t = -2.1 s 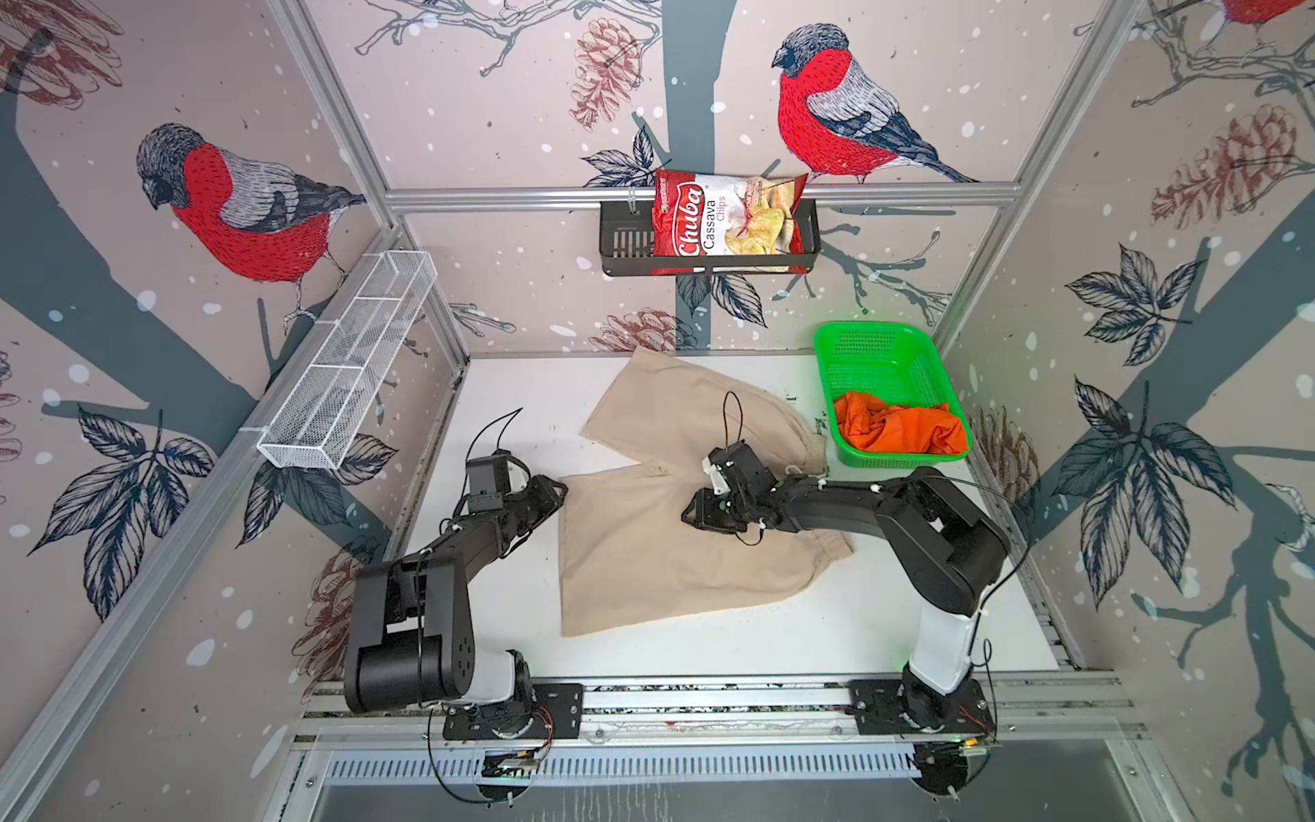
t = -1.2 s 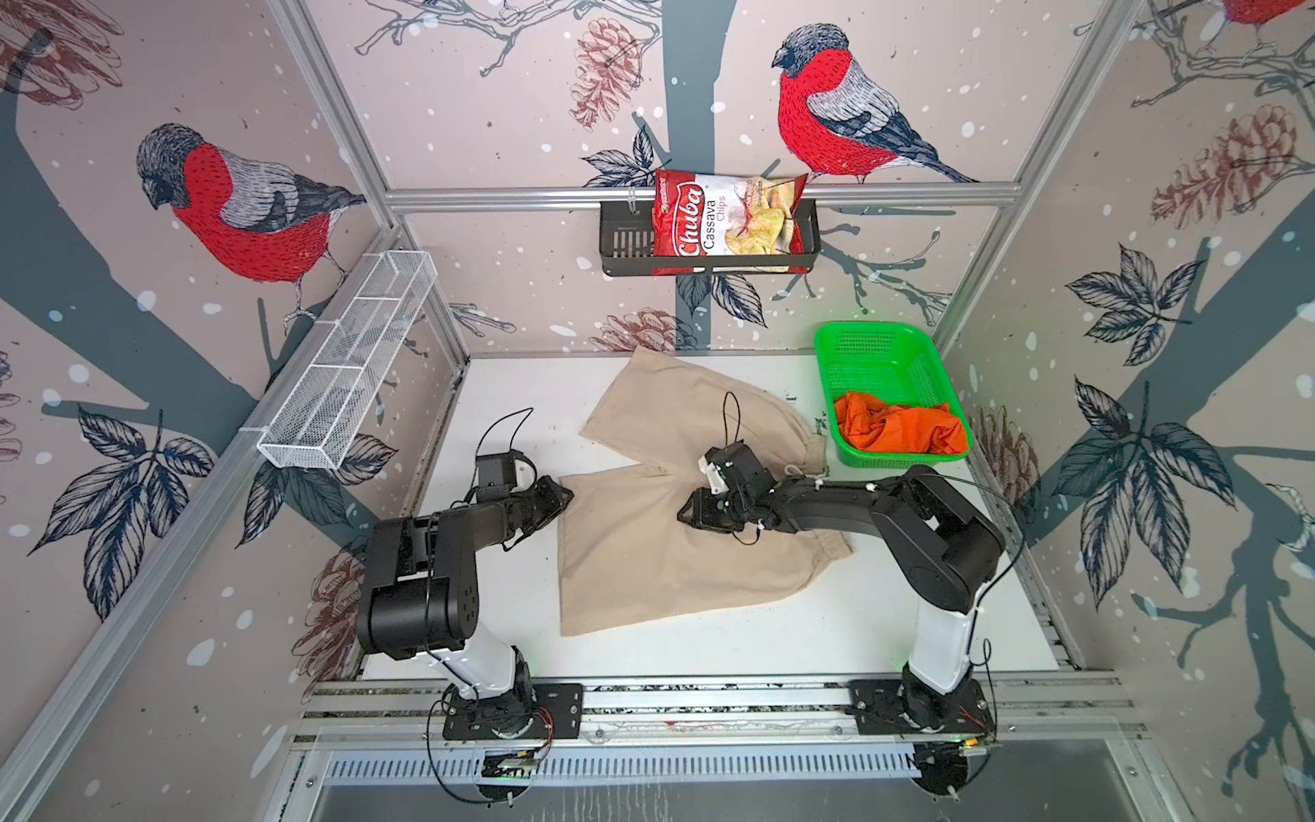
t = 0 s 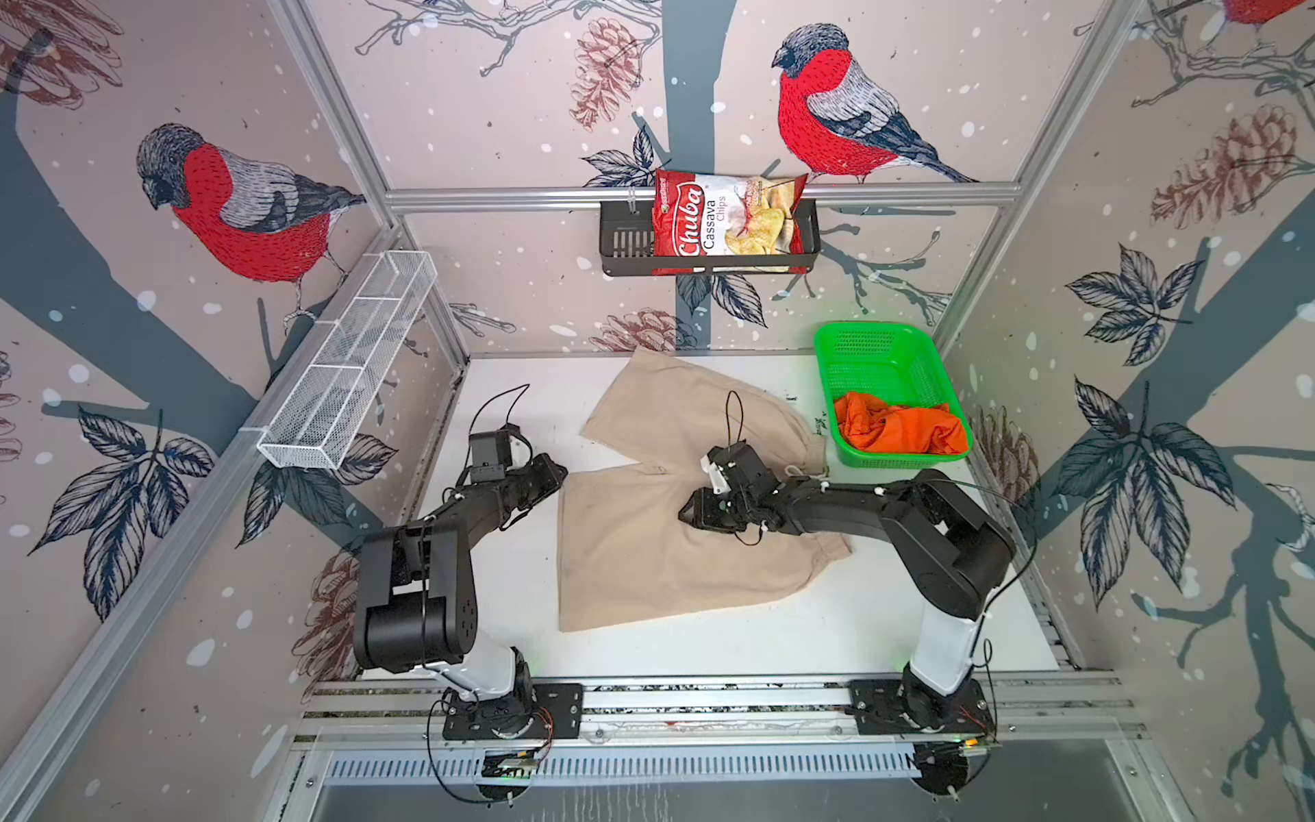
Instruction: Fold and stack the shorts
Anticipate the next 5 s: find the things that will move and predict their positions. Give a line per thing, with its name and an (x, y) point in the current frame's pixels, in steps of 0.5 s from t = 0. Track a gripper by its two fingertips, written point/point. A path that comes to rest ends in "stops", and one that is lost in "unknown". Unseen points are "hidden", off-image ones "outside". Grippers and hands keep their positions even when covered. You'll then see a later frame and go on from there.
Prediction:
robot's left gripper: (562, 474)/(567, 470) (566, 499)/(576, 491) (564, 496)/(576, 488) (564, 498)/(575, 491) (569, 494)/(576, 489) (571, 478)/(571, 478) (569, 464)/(569, 464) (566, 456)/(567, 456) (545, 451)/(561, 441) (574, 503)/(581, 498) (583, 545)/(583, 545)
robot's right gripper: (678, 516)/(694, 519) (678, 519)/(694, 522) (678, 519)/(694, 522) (678, 519)/(694, 522) (678, 519)/(694, 522) (678, 518)/(693, 520) (673, 481)/(688, 484) (687, 486)/(703, 489) (657, 457)/(674, 459) (614, 478)/(628, 477) (616, 480)/(628, 481)

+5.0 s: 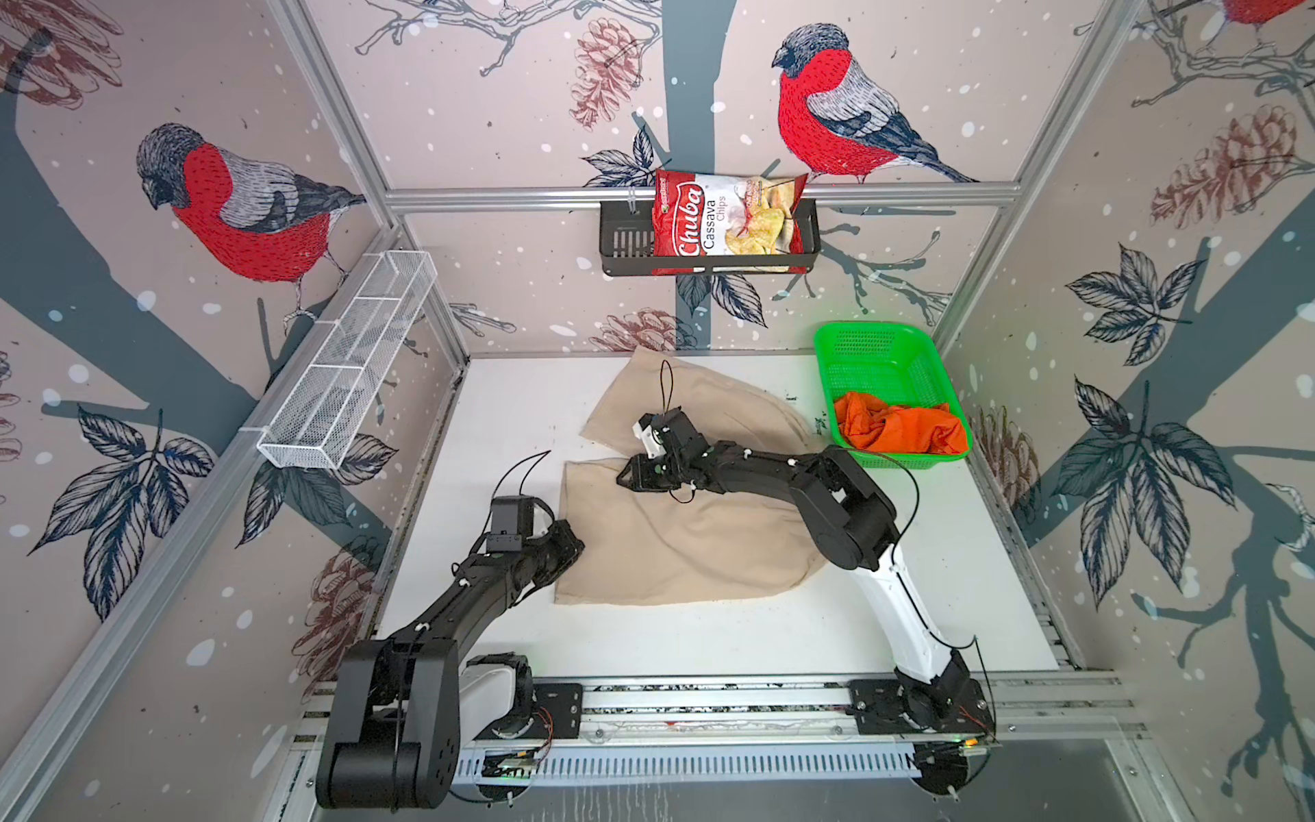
robot's left gripper: (583, 545)/(583, 545) (573, 540)/(577, 537) (585, 558)/(586, 557) (564, 573)/(564, 572) (575, 546)/(581, 538) (584, 564)/(588, 558) (561, 557)/(567, 548) (616, 506)/(630, 500) (753, 499)/(771, 519) (793, 530)/(803, 564) (792, 551)/(794, 557)
robot's right gripper: (616, 480)/(628, 481) (622, 466)/(636, 467) (648, 503)/(662, 504) (649, 515)/(664, 516) (651, 474)/(666, 477) (709, 519)/(724, 524) (670, 511)/(685, 516) (729, 473)/(744, 480) (826, 475)/(838, 488) (845, 511)/(854, 529) (837, 517)/(846, 537)

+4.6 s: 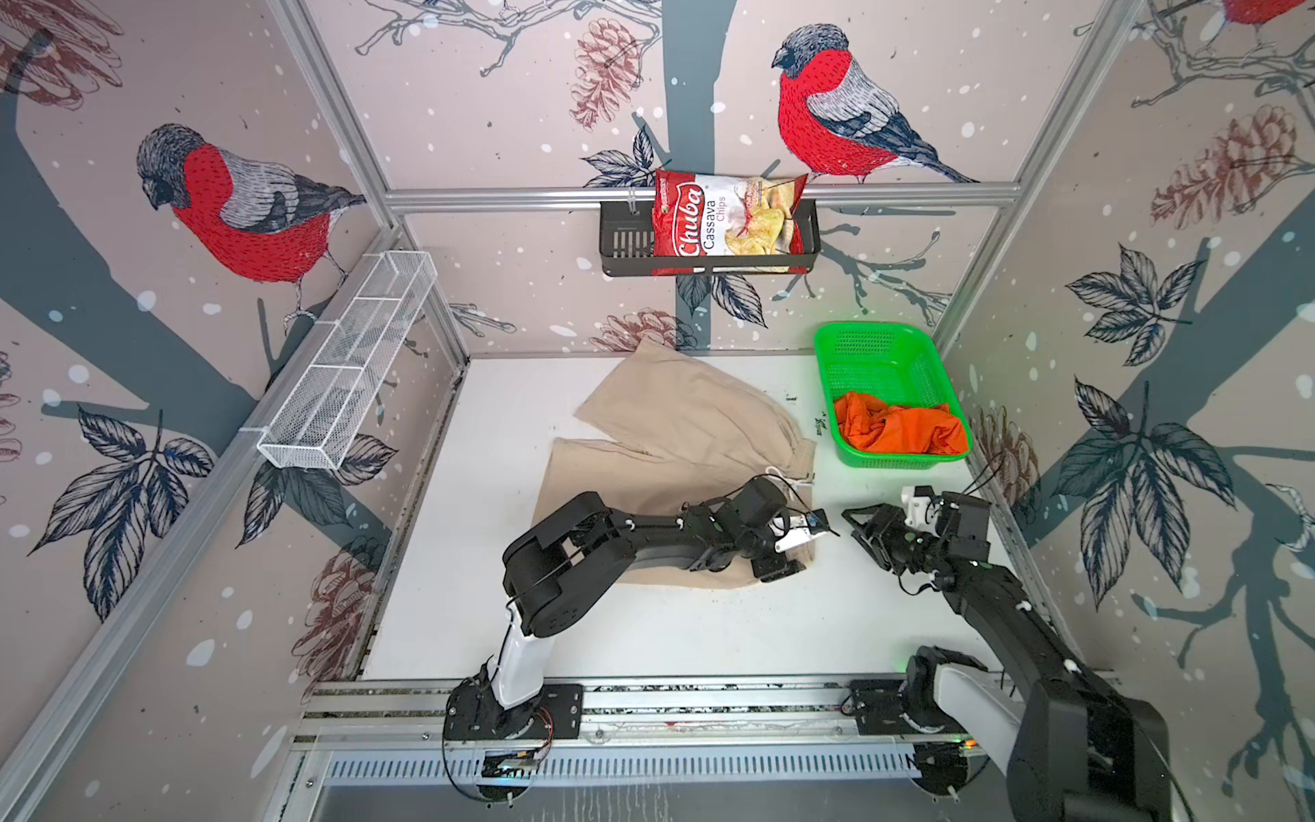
robot's left gripper: (794, 532)/(804, 567) (793, 552)/(793, 553) (796, 546)/(796, 547) (795, 543)/(795, 544) (786, 531)/(796, 550) (725, 487)/(743, 496) (616, 498)/(636, 487) (554, 533)/(573, 504) (532, 578)/(546, 546) (532, 583)/(541, 561) (530, 567)/(535, 557)
robot's right gripper: (844, 513)/(853, 531) (833, 518)/(842, 539) (799, 522)/(806, 546) (794, 520)/(801, 546) (786, 525)/(794, 551) (790, 548)/(792, 551) stops

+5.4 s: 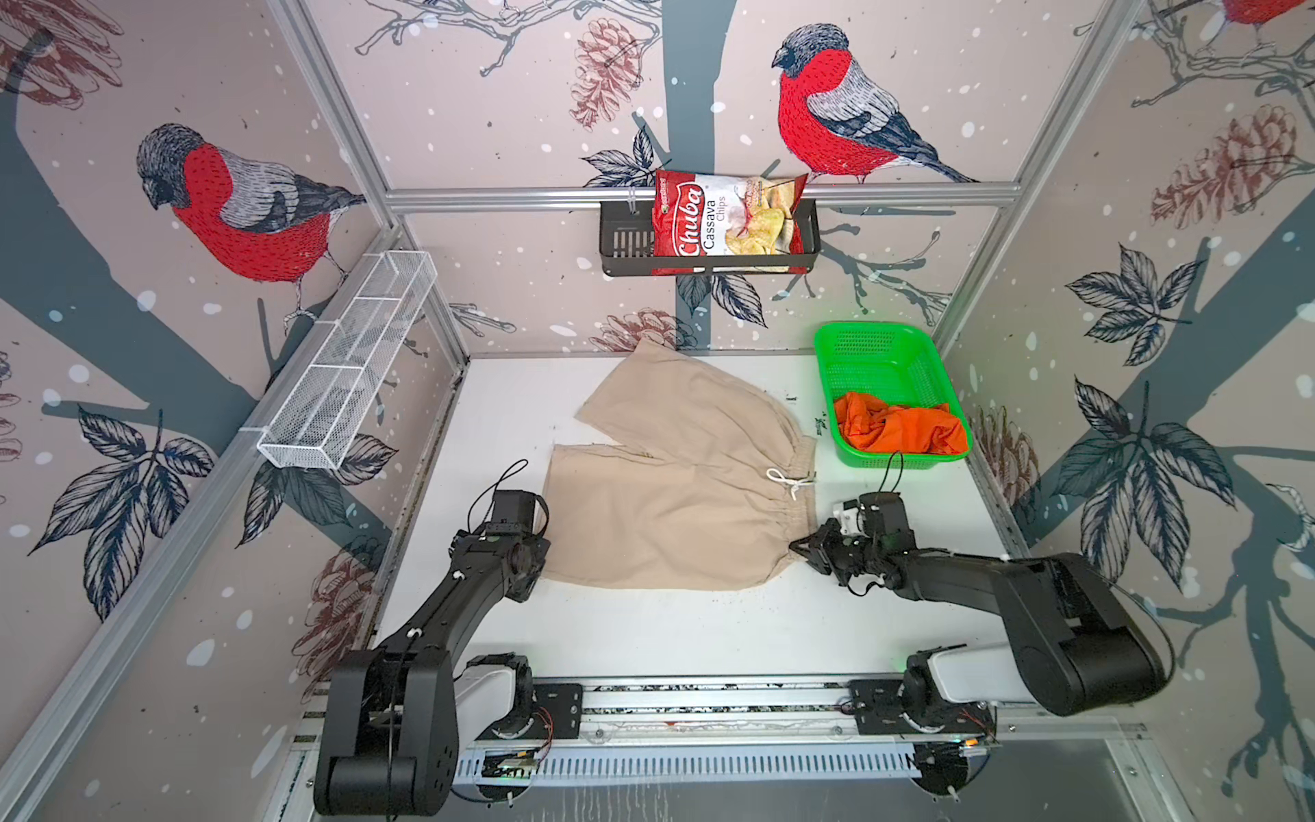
beige shorts: (678, 481) (671, 483) (670, 487) (671, 492) (674, 489) (674, 458) (677, 453) (679, 472) (674, 466) (674, 459) (679, 457)
robot's left gripper: (528, 568)/(528, 567) (517, 570)/(517, 569) (509, 561)/(509, 560) (501, 549)/(502, 549) (496, 537)/(496, 536) (514, 415)/(515, 414) (523, 398)/(524, 398) (500, 443)/(500, 443) (524, 387)/(525, 387) (546, 345)/(547, 345) (567, 331)/(567, 331)
robot's right gripper: (790, 547)/(791, 548) (771, 551)/(772, 552) (776, 558)/(777, 560) (783, 563)/(784, 565) (789, 569)/(790, 571) (799, 514)/(800, 516) (793, 544)/(794, 545) (798, 579)/(799, 581) (801, 541)/(802, 543) (798, 530)/(799, 532) (800, 529)/(801, 531)

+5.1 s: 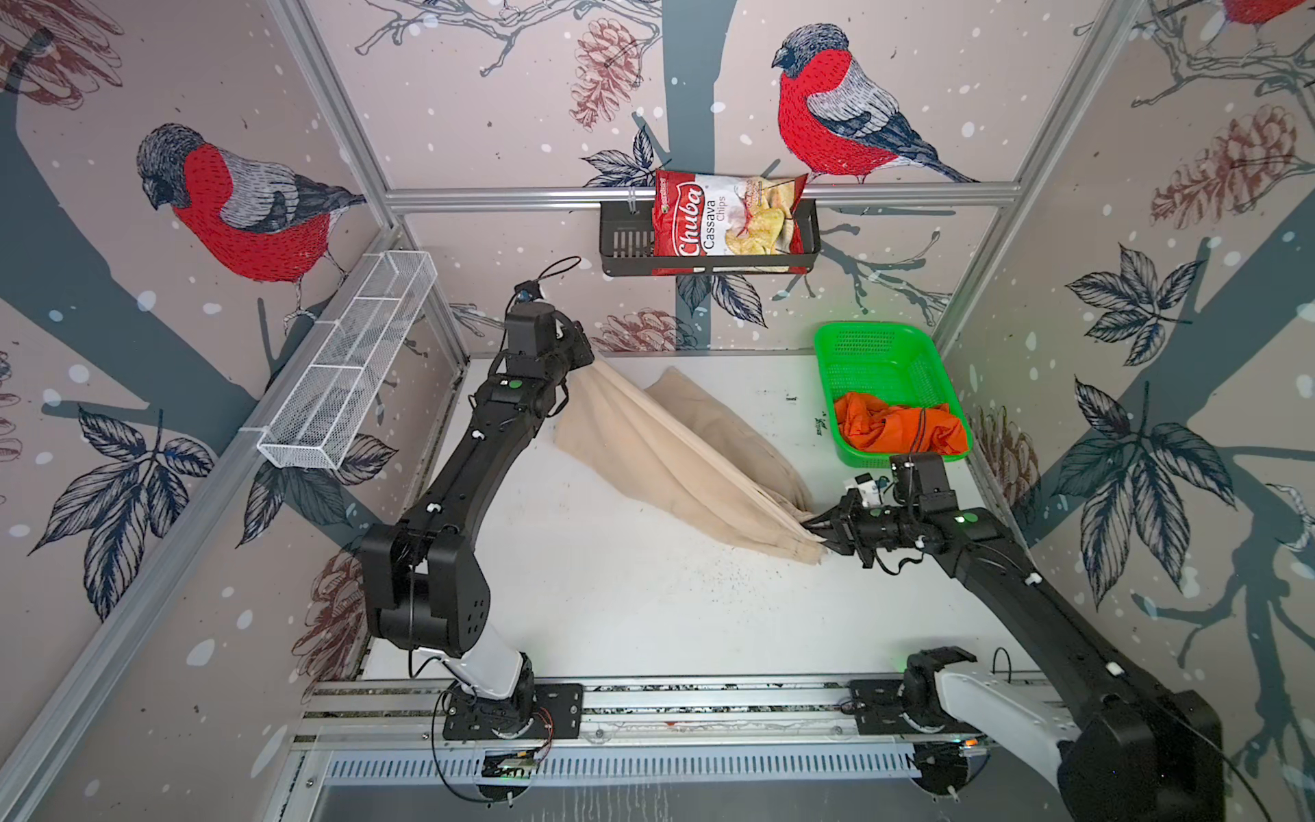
beige shorts: (680, 456) (686, 458) (692, 460) (697, 463) (704, 466) (710, 465) (715, 462) (715, 462) (717, 462) (714, 476) (718, 480)
robot's left gripper: (571, 331)/(571, 331) (592, 324)/(592, 324) (616, 323)/(617, 323) (633, 331)/(634, 331) (648, 340)/(648, 340) (651, 353)/(670, 350) (628, 353)/(664, 345) (640, 410)/(647, 408) (619, 453)/(619, 452) (589, 483)/(594, 480) (640, 493)/(644, 491)
robot's right gripper: (801, 528)/(802, 530) (802, 528)/(803, 530) (802, 532)/(803, 535) (800, 540)/(801, 542) (803, 521)/(806, 528) (822, 486)/(827, 508) (840, 463)/(847, 494) (795, 473)/(807, 489) (783, 518)/(793, 528) (792, 515)/(805, 527) (752, 483)/(768, 491)

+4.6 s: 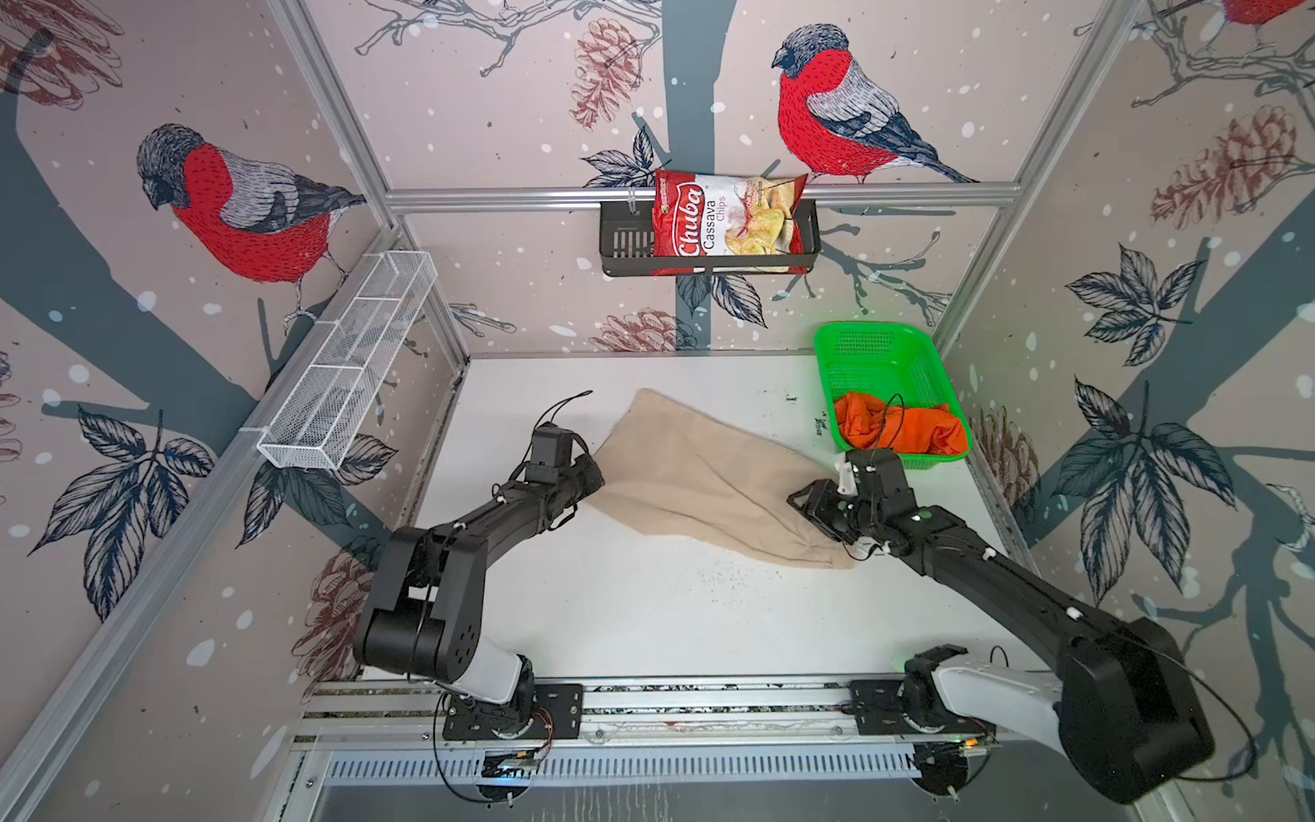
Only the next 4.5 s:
beige shorts: (713, 479) (719, 481) (723, 481) (718, 480) (713, 479) (705, 490) (696, 508) (688, 518) (680, 522) (673, 526)
robot's left gripper: (591, 476)/(598, 472) (647, 499)/(649, 498) (656, 511)/(657, 510) (640, 531)/(641, 531) (641, 496)/(647, 494) (619, 506)/(621, 505) (600, 518)/(601, 517) (598, 501)/(602, 499) (606, 512)/(607, 512) (585, 489)/(592, 485)
robot's right gripper: (788, 499)/(802, 512) (743, 485)/(759, 492) (723, 490)/(738, 496) (729, 480)/(744, 486) (722, 476)/(738, 481) (708, 515)/(721, 518) (705, 545)/(714, 547) (699, 501)/(716, 506) (703, 520)/(720, 524) (658, 519)/(676, 522)

